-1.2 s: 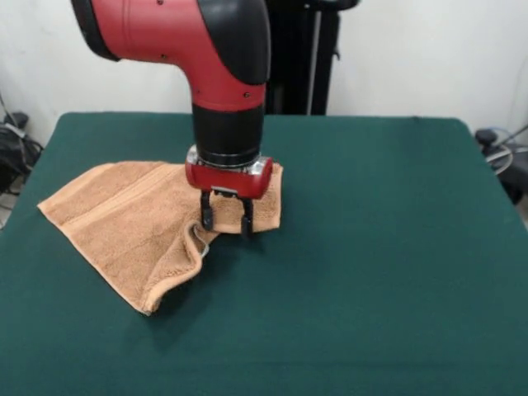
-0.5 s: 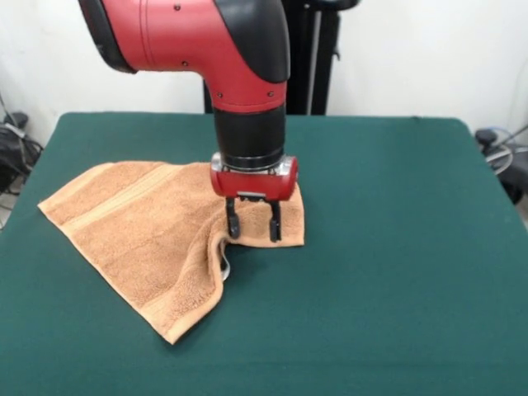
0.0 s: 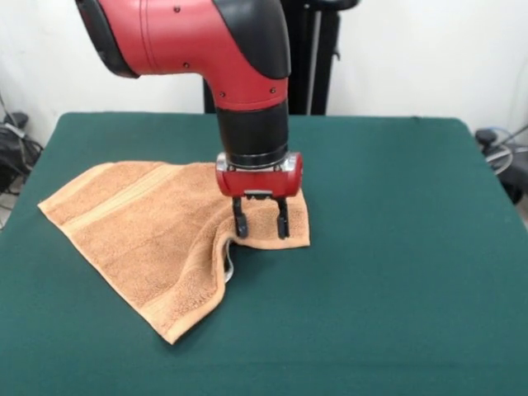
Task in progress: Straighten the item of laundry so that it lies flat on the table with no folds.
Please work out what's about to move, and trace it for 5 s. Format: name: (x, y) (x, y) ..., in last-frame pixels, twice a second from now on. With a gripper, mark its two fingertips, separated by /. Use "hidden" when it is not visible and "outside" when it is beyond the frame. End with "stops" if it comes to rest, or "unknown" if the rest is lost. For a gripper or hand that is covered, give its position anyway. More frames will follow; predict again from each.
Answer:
orange towel: (172, 230) (174, 230) (183, 233) stops
gripper: (279, 237)/(249, 237) (285, 228)/(255, 229) (290, 179)/(259, 181) (282, 170)/(250, 172) (290, 193)/(259, 196) (304, 201)/(274, 205) (301, 215)/(271, 218) (299, 225)/(268, 228) (292, 232)/(261, 235) (291, 238)/(260, 241) (292, 238)/(260, 241)

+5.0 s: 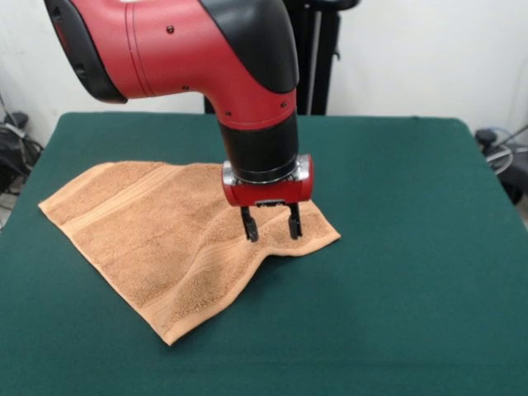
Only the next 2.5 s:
gripper: (292, 238)/(260, 241) (288, 224)/(257, 227) (285, 212)/(254, 215) (288, 227)/(259, 231) (292, 237)/(264, 242) (292, 239)/(264, 243)

